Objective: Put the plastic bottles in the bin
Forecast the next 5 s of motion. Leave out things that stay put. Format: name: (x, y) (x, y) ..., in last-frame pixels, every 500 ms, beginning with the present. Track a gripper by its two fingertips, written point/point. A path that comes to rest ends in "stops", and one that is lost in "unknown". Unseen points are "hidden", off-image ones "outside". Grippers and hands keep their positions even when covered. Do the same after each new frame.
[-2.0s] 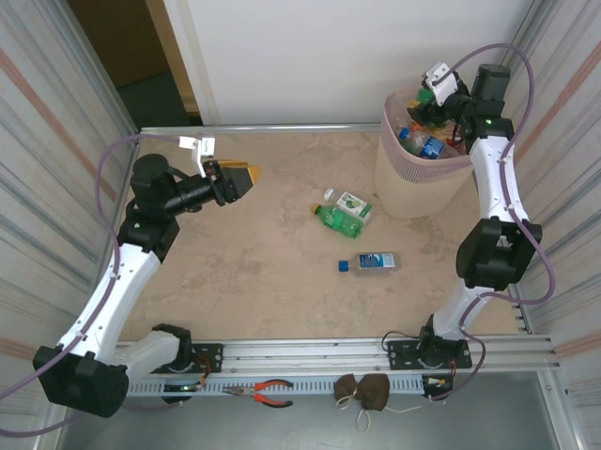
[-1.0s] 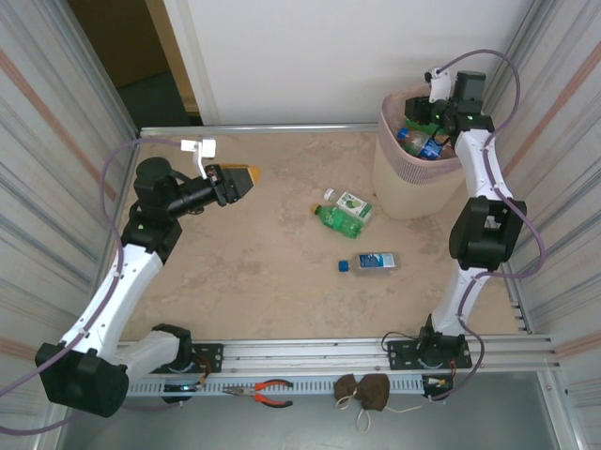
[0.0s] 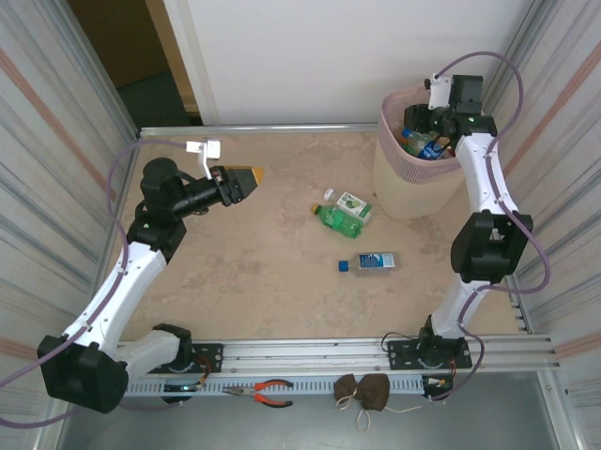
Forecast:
green bottle with yellow cap: (338, 220) (338, 220) (338, 220) (338, 220) (338, 220) (338, 220) (333, 213) (327, 203) (328, 176) (390, 138) (451, 114)
robot's left gripper: (253, 170)/(263, 172) (253, 171)/(264, 173) (252, 179)/(264, 181) (246, 187)/(258, 190) (246, 189)/(258, 192) (246, 191)/(258, 193) (246, 191)/(258, 193) (246, 191)/(258, 193) (247, 189)/(259, 190) stops
robot's right gripper: (410, 115)/(424, 115) (376, 121)/(393, 117) (318, 173)/(331, 165) (305, 204)/(315, 194) (307, 210)/(317, 198) (313, 216)/(321, 205) (315, 216)/(321, 208) (305, 198)/(311, 191) (305, 154)/(313, 147) (388, 86)/(398, 86) (478, 68)/(491, 70)

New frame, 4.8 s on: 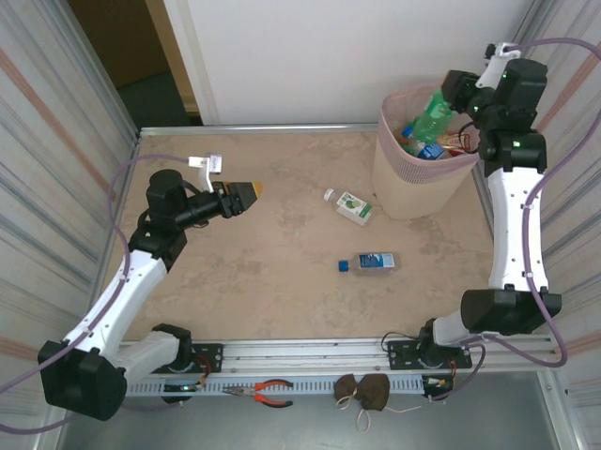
green bottle with yellow cap: (435, 114) (474, 112) (462, 134) (462, 130) (462, 127) (462, 122) stops
robot's right gripper: (454, 75)/(465, 78) (480, 75)/(492, 74) (455, 108)/(466, 105) (442, 116)/(464, 111) (448, 105)/(471, 101) (458, 133)/(474, 134) (458, 130)/(470, 130) (435, 122)/(448, 122) (363, 186)/(374, 177) (337, 249)/(342, 234) (337, 271)/(339, 252)

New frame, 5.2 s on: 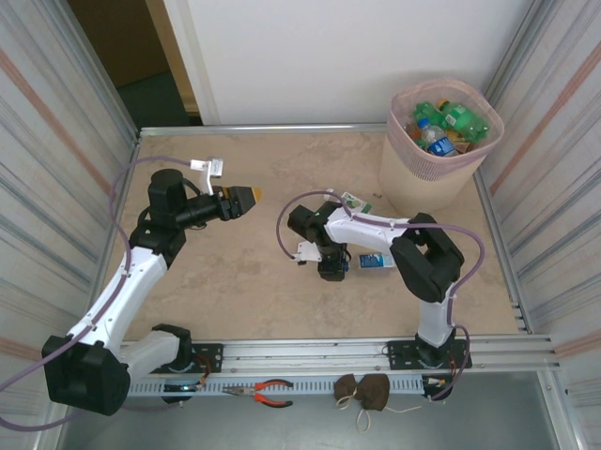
clear water bottle with blue cap: (370, 262) (370, 262) (369, 262) (367, 258) (359, 226) (361, 166) (385, 148) (408, 131) (423, 123) (423, 130) (424, 137)
robot's right gripper: (338, 275)/(339, 256) (342, 275)/(342, 259) (344, 272)/(344, 260) (338, 264)/(339, 255) (329, 212)/(334, 204) (362, 121)/(372, 116) (452, 63)/(461, 65) (455, 75)/(463, 79) (447, 87)/(455, 90) (432, 102)/(450, 106) (437, 85)/(452, 86)

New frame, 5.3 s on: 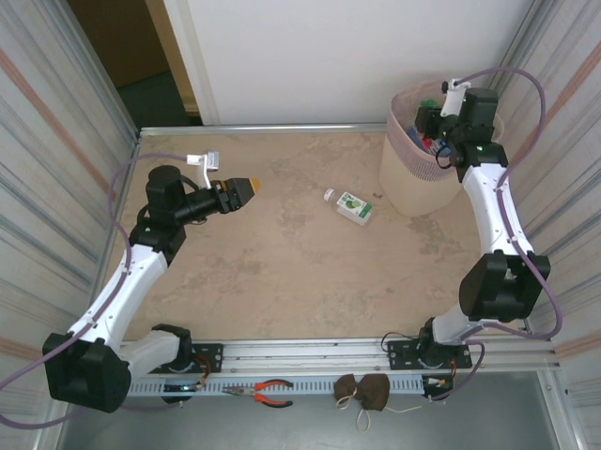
clear bottle with white cap and white-green label: (350, 206) (350, 206) (350, 206) (350, 206) (350, 206) (350, 206) (350, 207) (349, 209) (349, 207) (346, 192) (361, 148)
robot's right gripper: (424, 112)/(434, 112) (425, 122)/(435, 121) (419, 124)/(430, 124) (395, 115)/(406, 113) (334, 165)/(343, 156) (327, 197)/(340, 181) (333, 210)/(349, 191) (340, 213)/(352, 197) (340, 213)/(352, 199) (339, 198)/(350, 185) (347, 156)/(361, 143)

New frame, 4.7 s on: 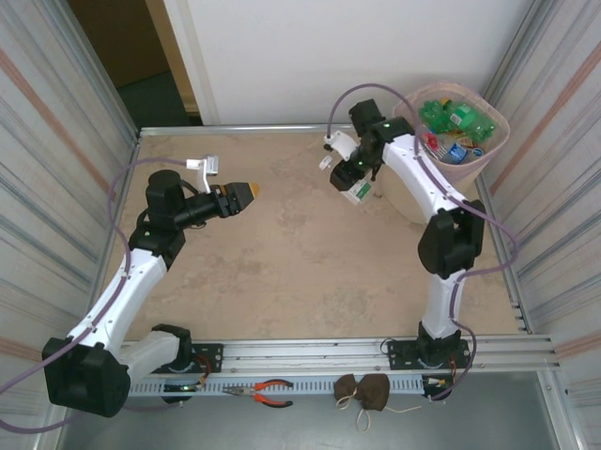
clear bottle with white cap and white-green label: (347, 181) (370, 127) (412, 109) (446, 99) (446, 109) (448, 116) (454, 124) (456, 131) (457, 134) stops
robot's left gripper: (246, 189)/(258, 188) (246, 189)/(258, 188) (247, 189)/(258, 188) (246, 189)/(257, 187) (248, 189)/(258, 187) (249, 186)/(260, 184) (251, 184)/(261, 183) (251, 184)/(261, 183) (237, 190)/(256, 192) (198, 209)/(230, 210) (178, 231)/(212, 230)
robot's right gripper: (339, 183)/(351, 170) (364, 131)/(380, 119) (429, 86)/(449, 79) (437, 102)/(458, 95) (436, 112)/(456, 102) (438, 113)/(459, 101) (439, 132)/(464, 118) (439, 125)/(469, 111) (443, 147)/(480, 144) (423, 200)/(460, 201) (404, 227)/(436, 228)

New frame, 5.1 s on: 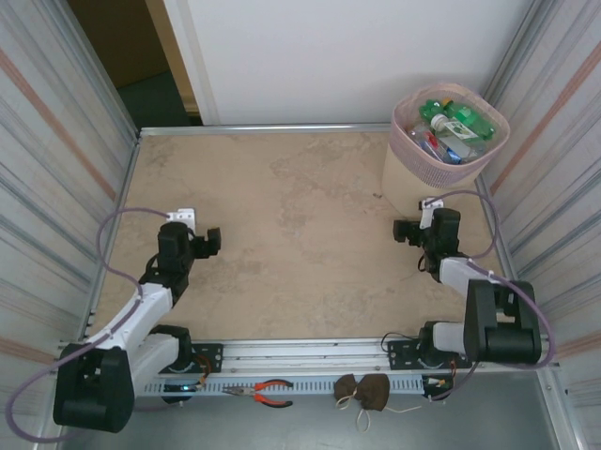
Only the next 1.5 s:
robot's left gripper: (178, 231)/(212, 231) (183, 220)/(216, 222) (194, 211)/(223, 216) (195, 210)/(224, 216)
robot's right gripper: (403, 223)/(435, 223) (395, 213)/(425, 213) (400, 210)/(430, 212) (400, 210)/(431, 212)

